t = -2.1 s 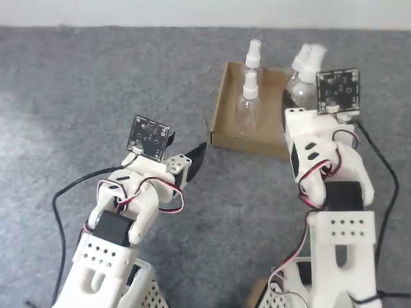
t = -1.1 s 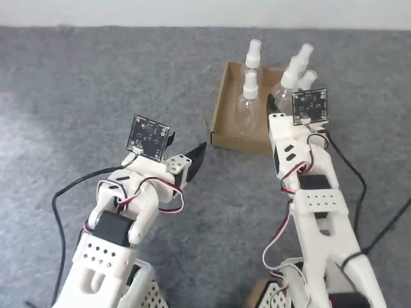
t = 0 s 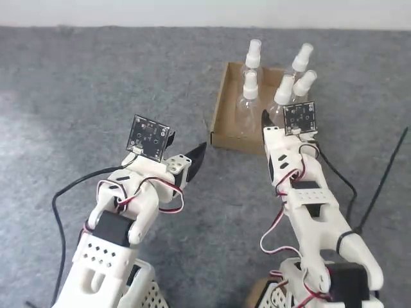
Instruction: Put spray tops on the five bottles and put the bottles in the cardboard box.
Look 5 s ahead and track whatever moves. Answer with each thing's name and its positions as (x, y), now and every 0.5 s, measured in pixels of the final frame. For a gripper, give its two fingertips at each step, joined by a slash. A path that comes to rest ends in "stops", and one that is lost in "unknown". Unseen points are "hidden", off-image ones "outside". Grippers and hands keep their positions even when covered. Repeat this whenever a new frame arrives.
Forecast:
clear spray bottle with white top: (280, 105) (281, 109) (281, 112) (281, 115) (282, 117) (282, 117) (284, 119) stops
left gripper: (175, 132)/(206, 142) (175, 134)/(207, 145) (175, 133)/(207, 144) (175, 133)/(207, 144) (175, 133)/(207, 144) (175, 133)/(207, 144) (175, 133)/(207, 144) (175, 133)/(207, 144) (174, 133)/(205, 144) (147, 128)/(181, 133) (126, 144)/(160, 147)
right gripper: (265, 109)/(293, 107) (266, 114)/(294, 110) (266, 115)/(294, 111) (266, 118)/(295, 113) (266, 119)/(295, 115) (267, 119)/(298, 115) (268, 117)/(308, 114) (270, 113)/(318, 110) (280, 116)/(333, 110) (286, 148)/(311, 142) (294, 173)/(304, 170)

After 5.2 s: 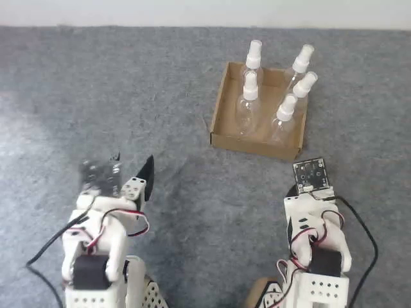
left gripper: (119, 153)/(152, 155) (130, 171)/(146, 172) (137, 184)/(142, 185) stops
right gripper: (298, 182)/(304, 180) (302, 196)/(307, 194) (304, 207)/(309, 205) stops

